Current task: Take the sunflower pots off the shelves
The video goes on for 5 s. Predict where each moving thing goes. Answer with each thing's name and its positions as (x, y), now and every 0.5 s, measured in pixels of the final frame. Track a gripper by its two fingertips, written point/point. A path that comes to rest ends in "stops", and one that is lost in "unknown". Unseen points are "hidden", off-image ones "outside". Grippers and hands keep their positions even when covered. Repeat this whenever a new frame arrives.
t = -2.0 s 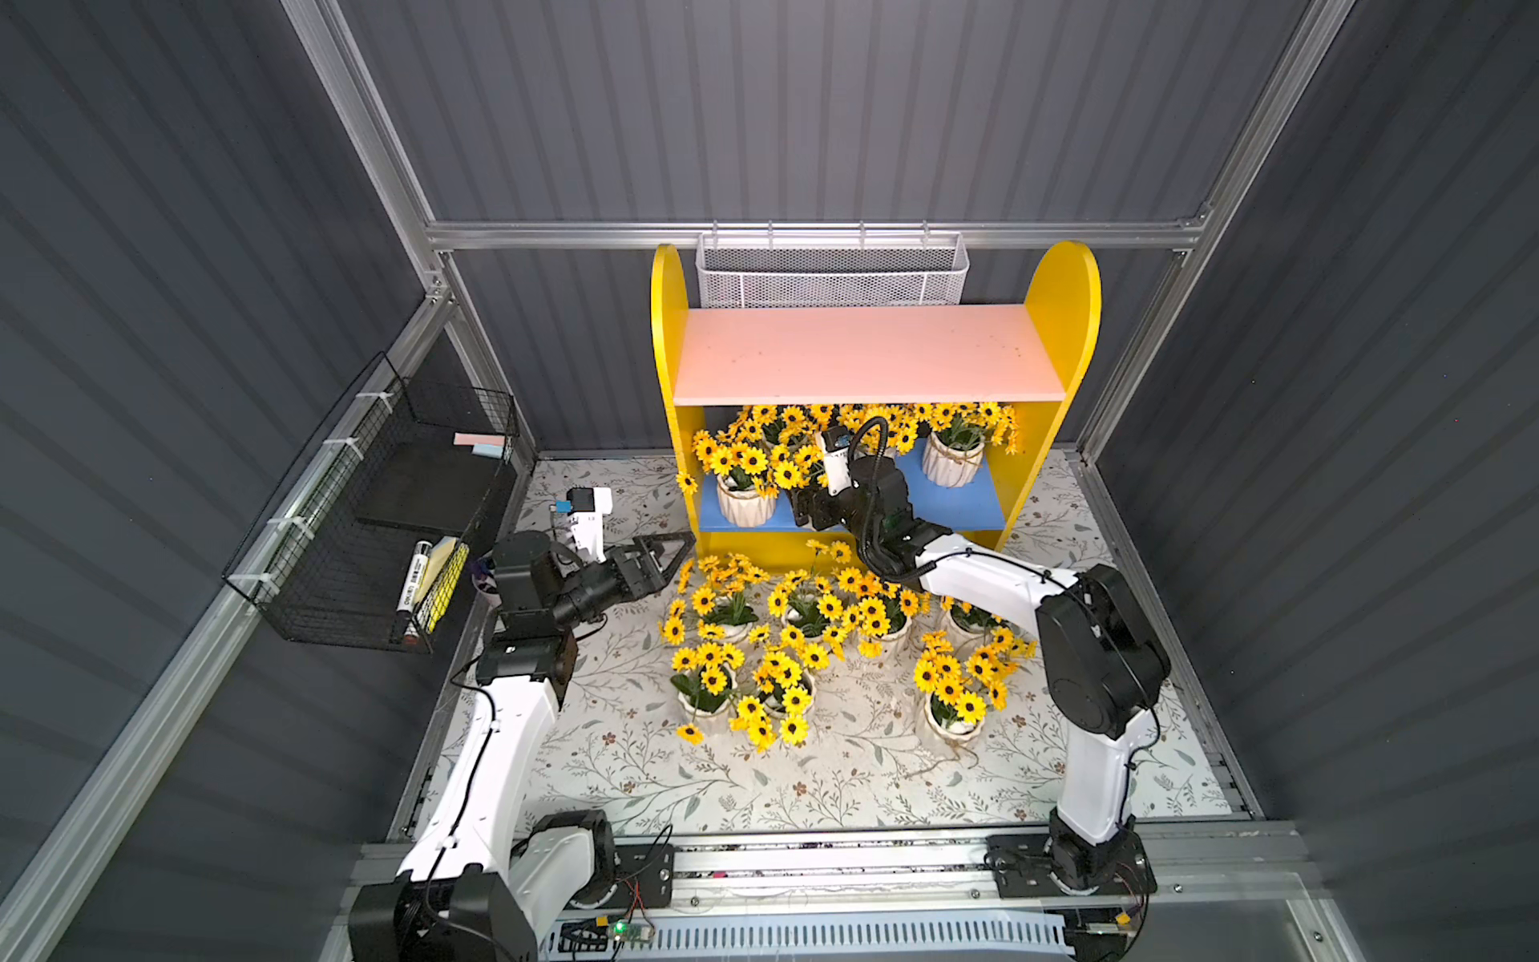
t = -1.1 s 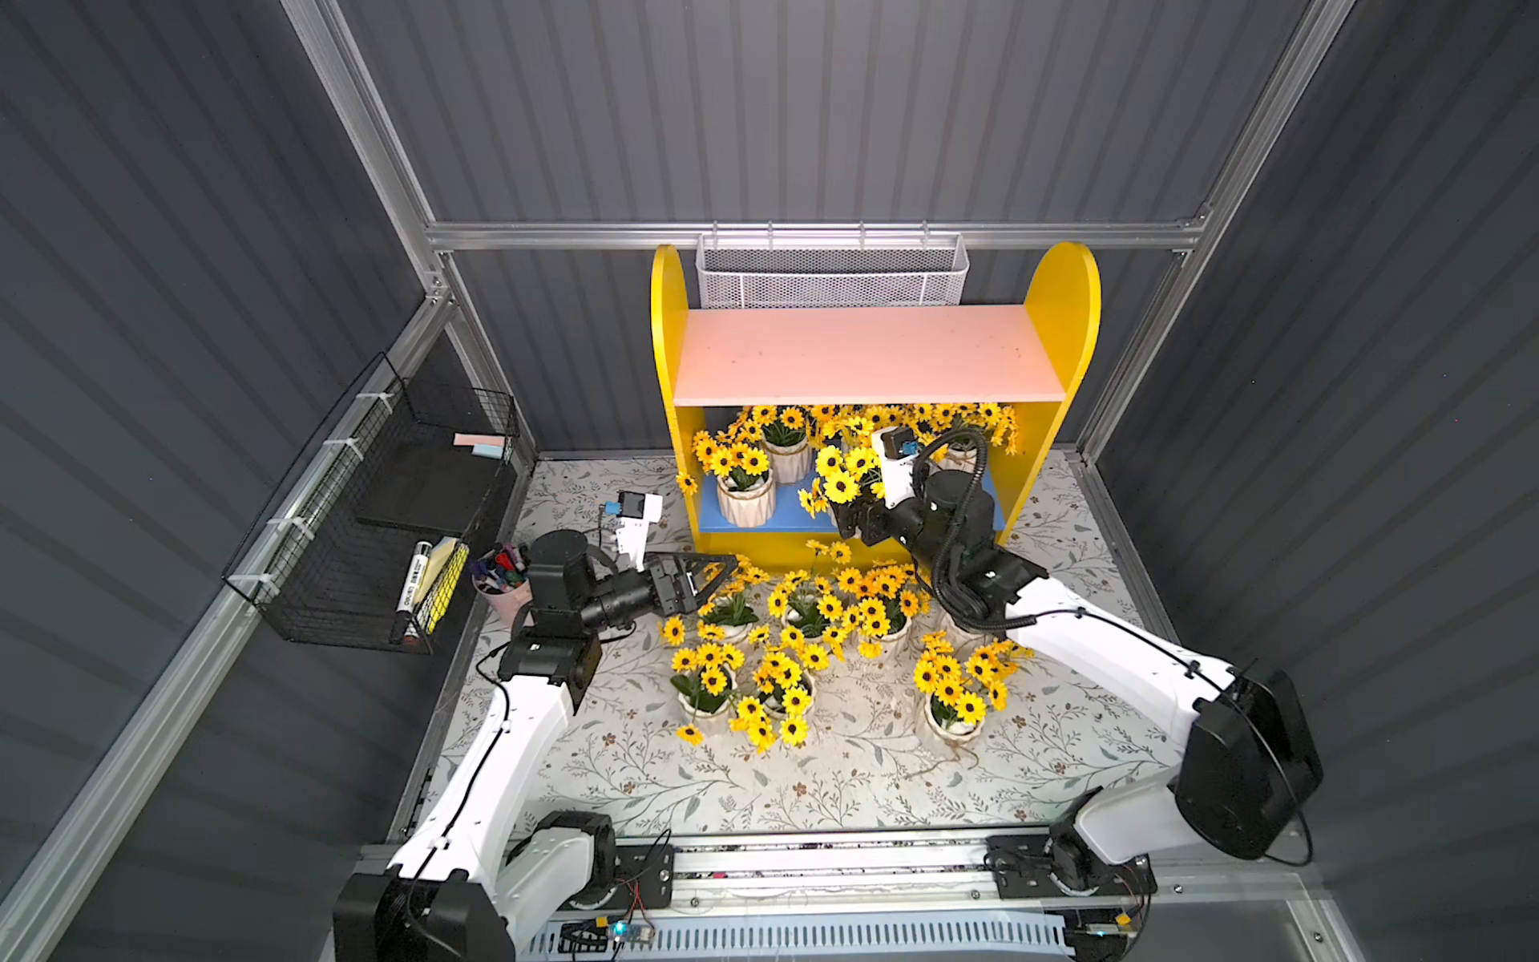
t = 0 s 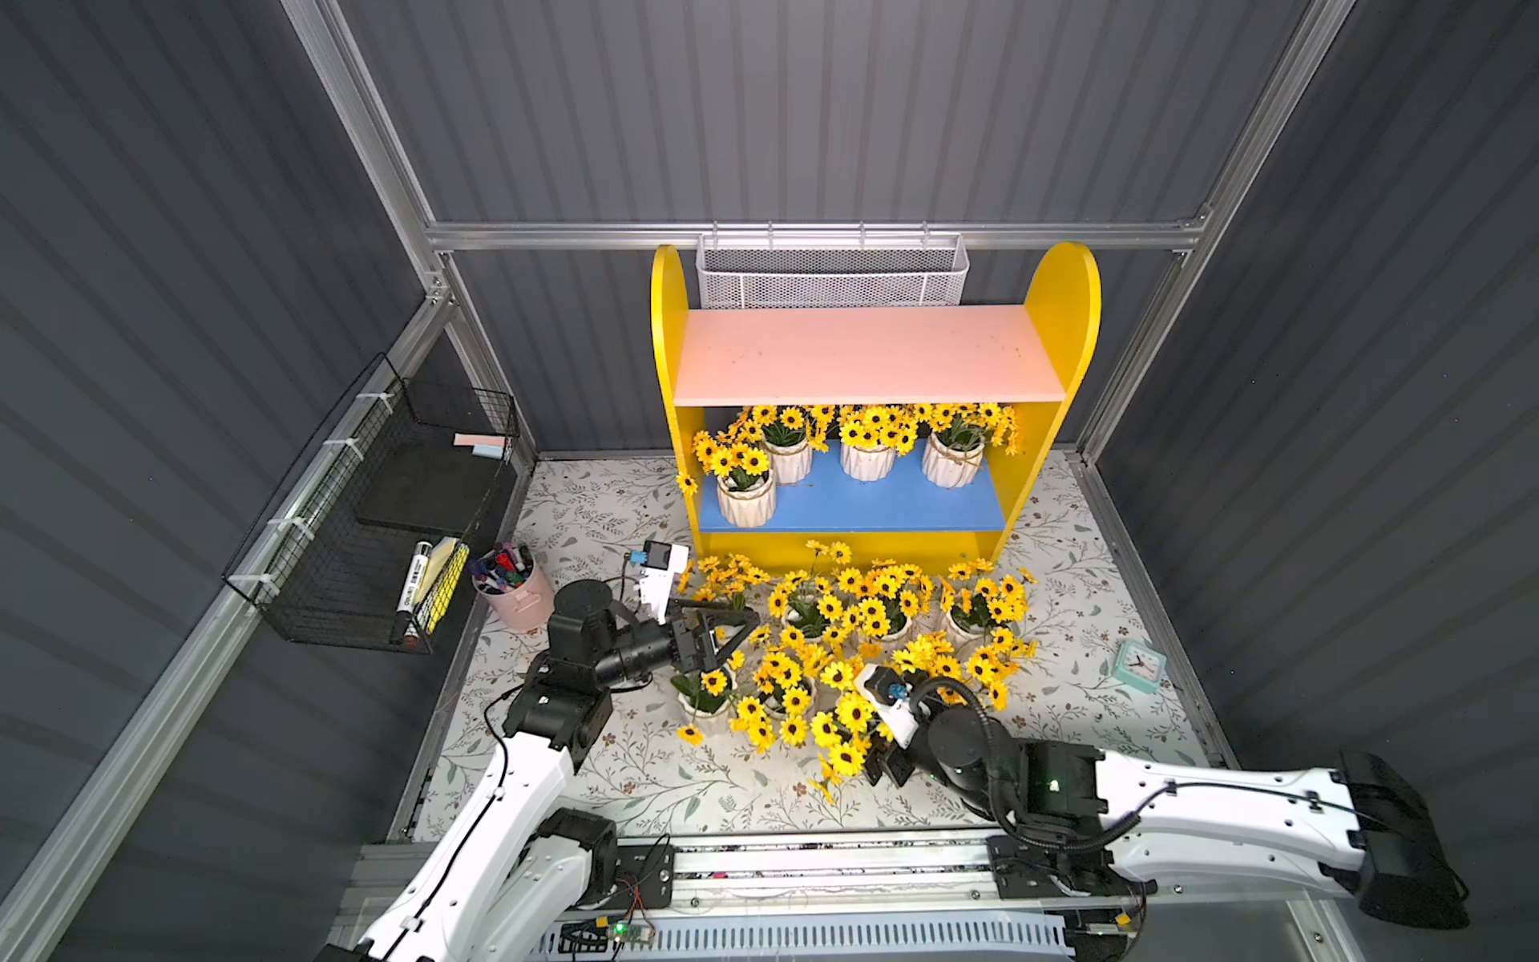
sunflower pot: (854, 731) (820, 712) (798, 702) (794, 697) (814, 693) stops
sunflower pot: (957, 690) (957, 690) (957, 690) (957, 690) (957, 690) (957, 690) (957, 690) (950, 689) (914, 680) (897, 676) (897, 676)
sunflower pot: (777, 700) (772, 700) (753, 697) stops
right gripper: (858, 770)/(885, 731) (832, 748)/(856, 714) (808, 738)/(834, 707) (801, 737)/(828, 703) (829, 735)/(857, 703) (923, 700)/(946, 668) (1014, 717)/(1033, 684) (984, 740)/(1003, 709) (947, 711)/(968, 683) (979, 674)/(1004, 647) (1003, 630)/(1027, 604)

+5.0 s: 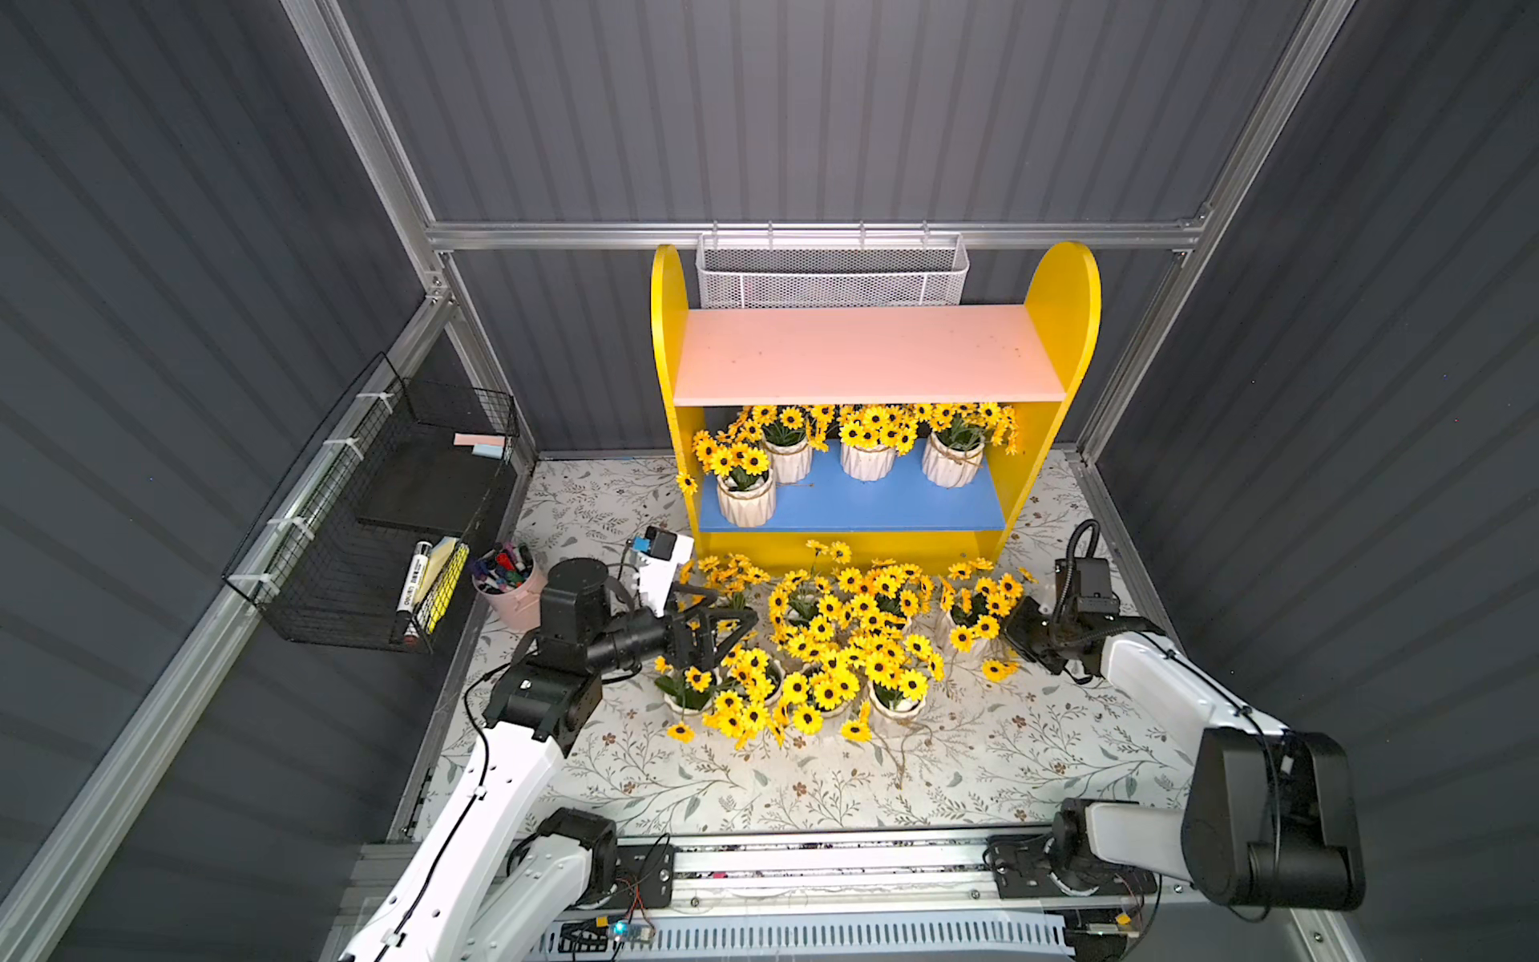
sunflower pot: (976, 606) (938, 594) (897, 584) stops
sunflower pot: (882, 604) (875, 601) (851, 604) stops
sunflower pot: (808, 616) (808, 616) (794, 613) (785, 614) stops
left gripper: (757, 611)/(726, 654) (757, 611)/(726, 654) (755, 611)/(726, 654) (735, 598)/(714, 640) (716, 585)/(702, 626) (705, 585)/(695, 627) stops
right gripper: (1003, 630)/(1027, 604) (943, 625)/(967, 599) (897, 618)/(921, 594) (900, 609)/(919, 581) (904, 601)/(917, 568) (847, 568)/(868, 540) (776, 529)/(808, 509) (719, 498)/(759, 484) (716, 499)/(756, 486) (716, 502)/(754, 490) (736, 520)/(775, 508)

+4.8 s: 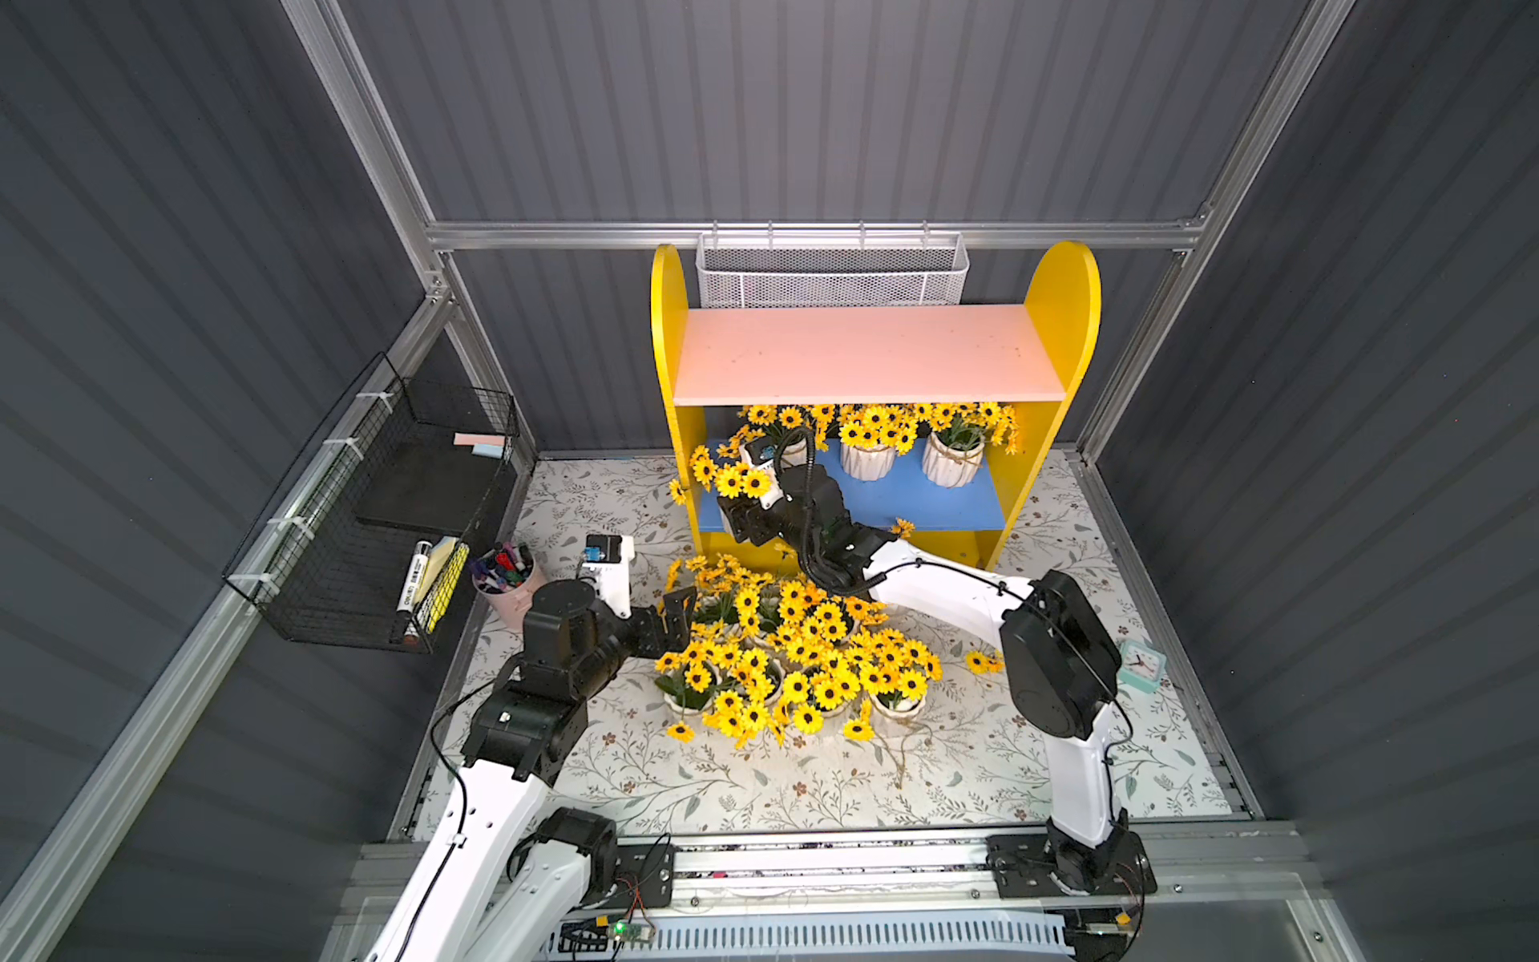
sunflower pot: (736, 493) (775, 505) (830, 524) (928, 566) (987, 596) (962, 592) (952, 587) (948, 591) (953, 601) (958, 609) (959, 613)
left gripper: (697, 592)/(688, 637) (705, 593)/(694, 639) (717, 594)/(703, 640) (758, 604)/(734, 648) (806, 621)/(772, 662) (815, 626)/(779, 668) (812, 623)/(777, 666) (807, 626)/(772, 668) (806, 631)/(769, 670) (794, 614)/(765, 653) (766, 585)/(749, 627)
right gripper: (721, 512)/(760, 500) (759, 532)/(799, 519) (813, 556)/(854, 542) (907, 591)/(951, 581) (961, 614)/(1008, 608) (939, 608)/(984, 601) (930, 603)/(973, 596) (927, 608)/(970, 600) (936, 619)/(978, 608) (945, 588)/(985, 581) (935, 526)/(973, 525)

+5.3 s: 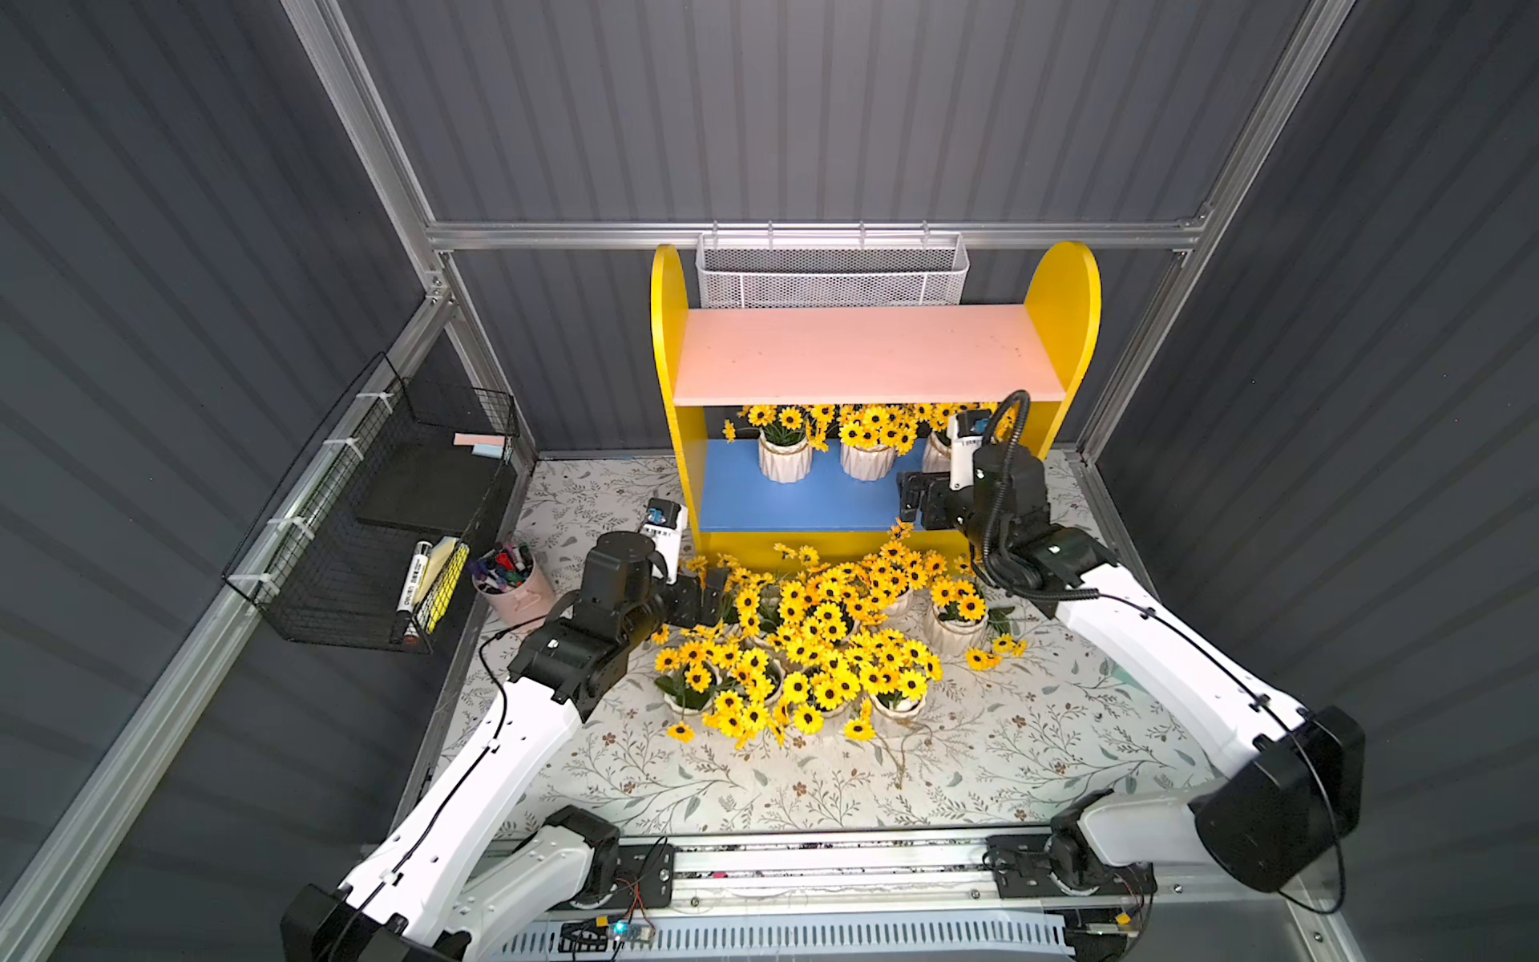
sunflower pot: (957, 445) (958, 441) (959, 436) (959, 433) (959, 432) (956, 430) (955, 428) (955, 434) (957, 449) (972, 478) (1003, 541)
left gripper: (731, 575)/(719, 618) (750, 584)/(734, 627) (769, 590)/(748, 633) (782, 594)/(757, 637) (782, 595)/(758, 637) (785, 597)/(760, 638) (786, 599)/(760, 640) (792, 603)/(764, 643) (808, 615)/(776, 653) (822, 628)/(786, 665) (835, 643)/(794, 677)
right gripper: (902, 486)/(940, 481) (907, 466)/(950, 462) (917, 452)/(963, 449) (923, 442)/(971, 440) (922, 439)/(971, 439) (917, 437)/(968, 436) (915, 435)/(967, 433) (916, 444)/(966, 442) (918, 467)/(966, 467) (930, 503)/(980, 502) (957, 575)/(1014, 573)

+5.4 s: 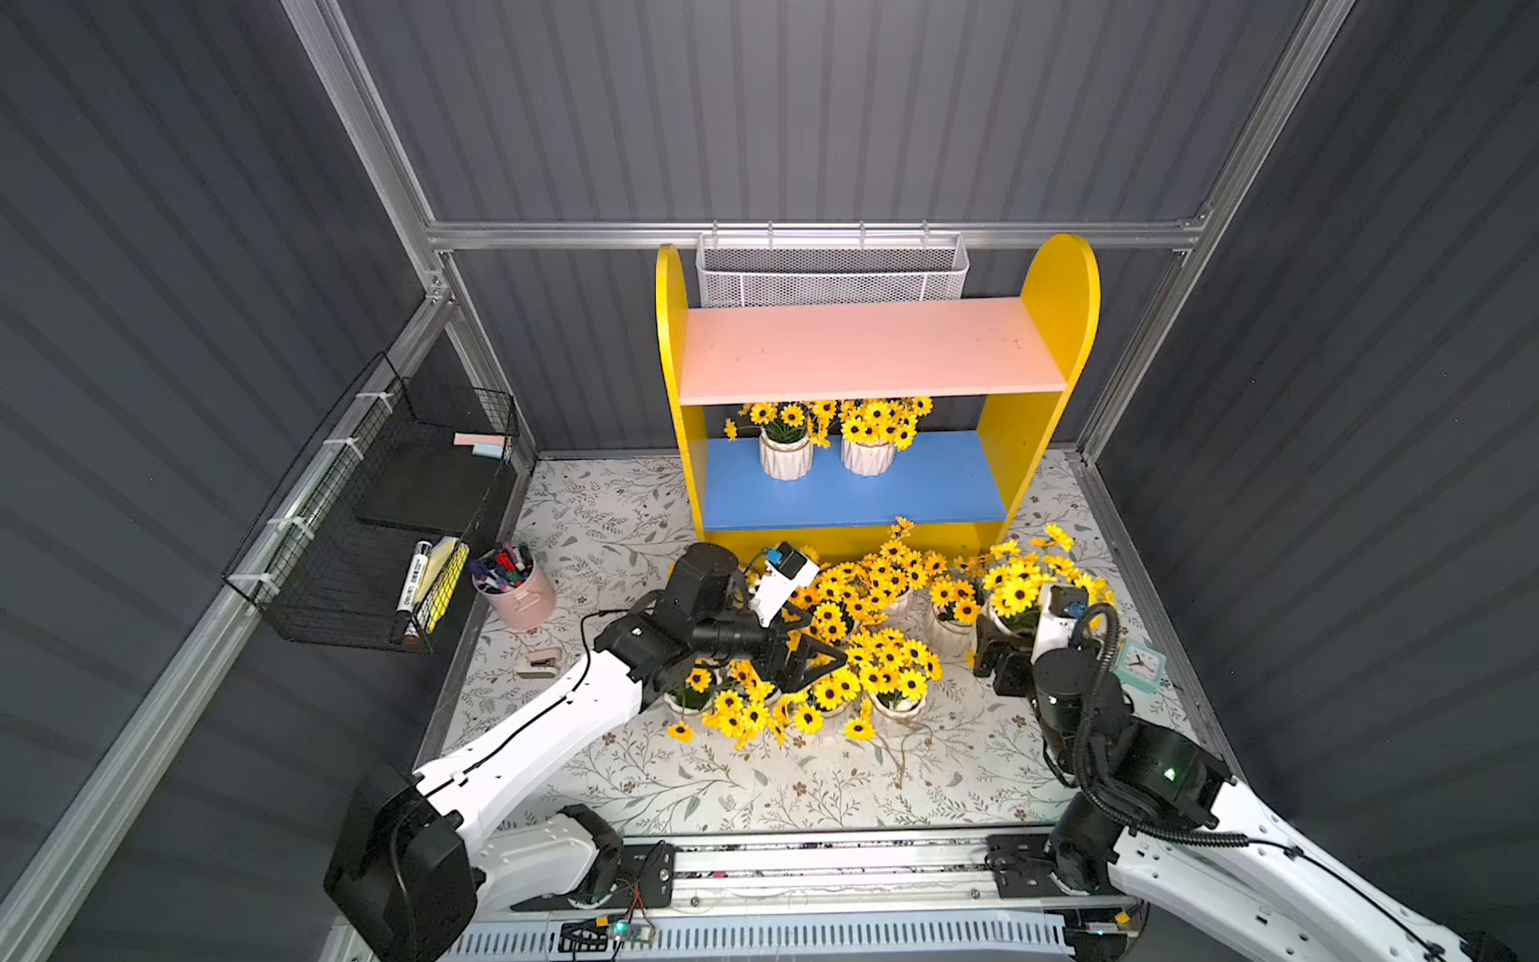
sunflower pot: (1029, 596) (1005, 657) (993, 666) (991, 674) stops
left gripper: (846, 657)/(801, 688) (842, 657)/(796, 688) (834, 654)/(789, 688) (821, 633)/(778, 670) (800, 536)/(773, 581) (823, 438)/(785, 492) (855, 522)/(821, 562) (811, 507)/(823, 525) (775, 470)/(819, 475) (777, 455)/(822, 459) (779, 447)/(827, 452)
right gripper: (981, 637)/(1044, 635) (959, 690)/(1022, 688) (945, 695)/(1005, 688) (944, 701)/(1003, 694) (961, 704)/(1015, 703) (984, 682)/(1027, 687) (1000, 585)/(1021, 621) (989, 541)/(1006, 585) (976, 525)/(992, 571) (964, 532)/(981, 577) (959, 536)/(976, 582)

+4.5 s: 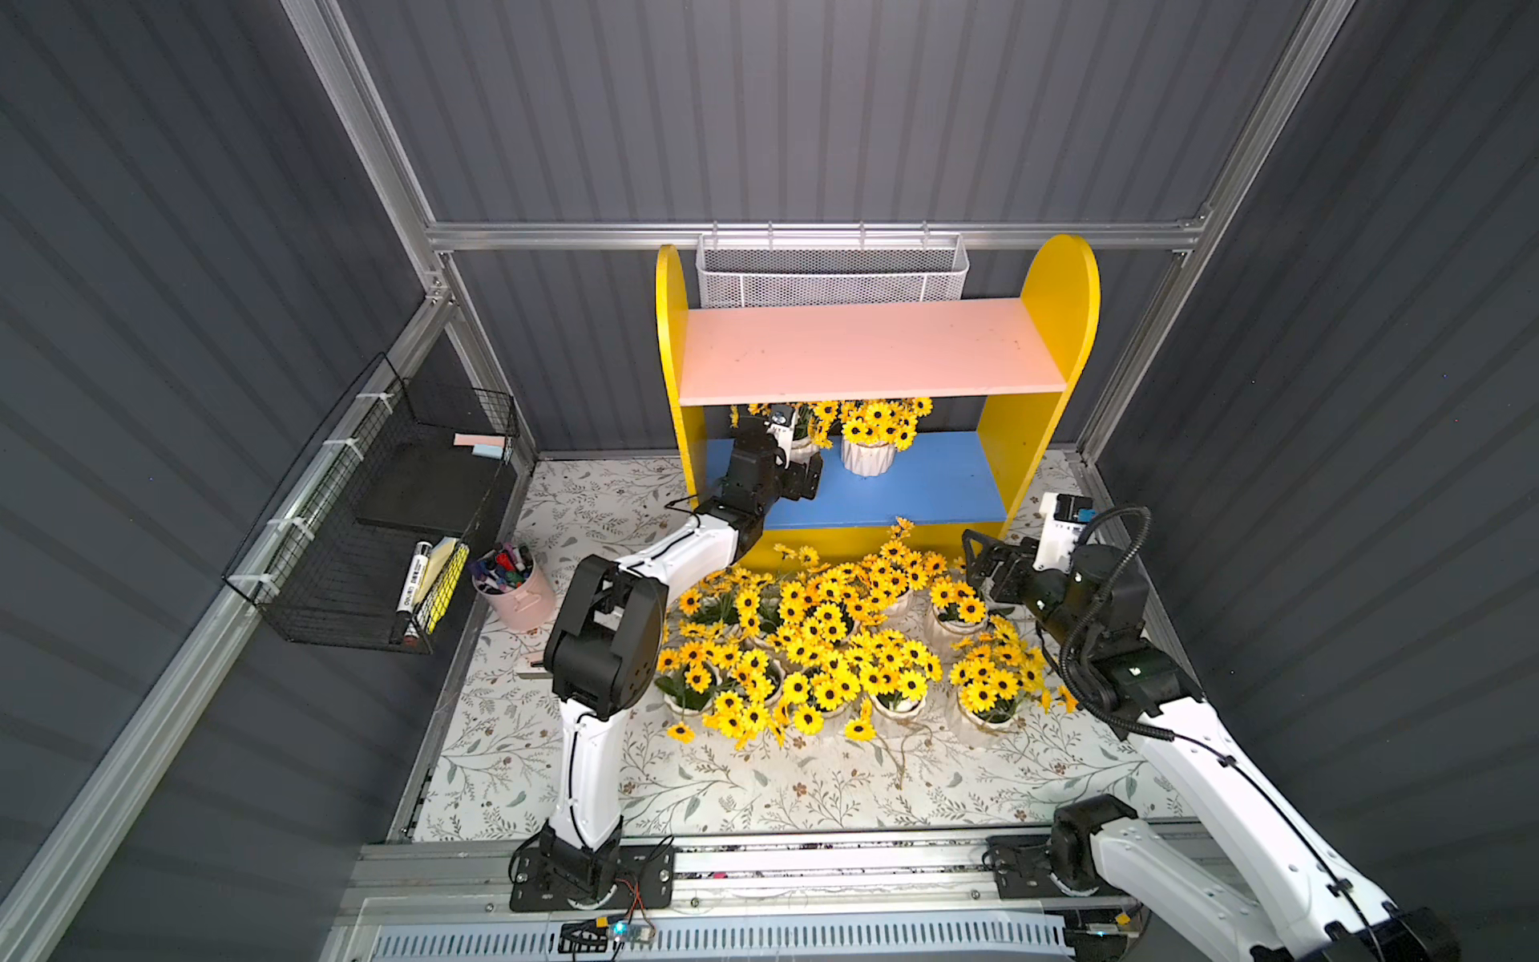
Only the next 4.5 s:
sunflower pot: (789, 433) (789, 430) (786, 428) (781, 444) (789, 466) (808, 484) (760, 498) (637, 551) (606, 570) (613, 560)
left gripper: (777, 455)/(822, 459) (779, 447)/(827, 452) (777, 440)/(822, 445) (765, 464)/(809, 469) (768, 490)/(811, 498) (782, 512)/(825, 526) (738, 536)/(783, 548) (611, 575)/(676, 582) (572, 596)/(649, 596) (584, 584)/(654, 584)

